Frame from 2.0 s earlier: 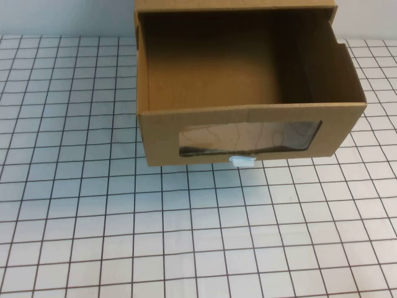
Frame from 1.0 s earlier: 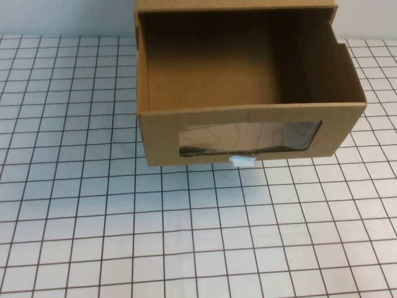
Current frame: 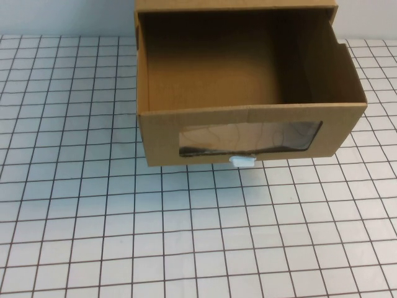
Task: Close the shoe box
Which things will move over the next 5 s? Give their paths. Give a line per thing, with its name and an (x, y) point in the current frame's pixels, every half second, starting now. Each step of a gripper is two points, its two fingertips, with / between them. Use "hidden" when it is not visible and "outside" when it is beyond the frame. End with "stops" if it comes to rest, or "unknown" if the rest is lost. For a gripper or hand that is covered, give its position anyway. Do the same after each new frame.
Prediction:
brown cardboard shoe box drawer with window: (246, 89) (246, 89) (246, 89) (246, 89) (246, 89) (246, 89) (246, 89) (246, 89) (246, 88) (246, 87) (244, 80)
robot's left gripper: outside outside outside (1, 20)/(1, 20) outside (190, 3)/(190, 3) (189, 4)/(189, 4) (189, 6)/(189, 6) (189, 7)/(189, 7) (189, 6)/(189, 6) (195, 8)/(195, 8)
robot's right gripper: outside outside outside outside (301, 144)/(301, 144) (271, 183)/(271, 183) (251, 172)/(251, 172) (188, 175)/(188, 175) (248, 120)/(248, 120) (264, 219)/(264, 219) (227, 176)/(227, 176)

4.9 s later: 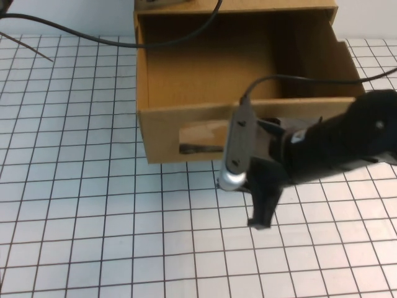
brown cardboard shoe box drawer with window: (246, 86) (239, 61) (236, 53) (234, 51) (232, 50) (231, 48) stops
robot's left gripper: (191, 8)/(191, 8) (197, 9)/(197, 9) (197, 8)/(197, 8) (196, 8)/(196, 8) (192, 6)/(192, 6) outside outside outside outside outside outside
robot's right gripper: (233, 187)/(233, 187) (235, 117)/(235, 117) (235, 84)/(235, 84) (267, 25)/(267, 25) (255, 24)/(255, 24) outside outside outside outside outside outside

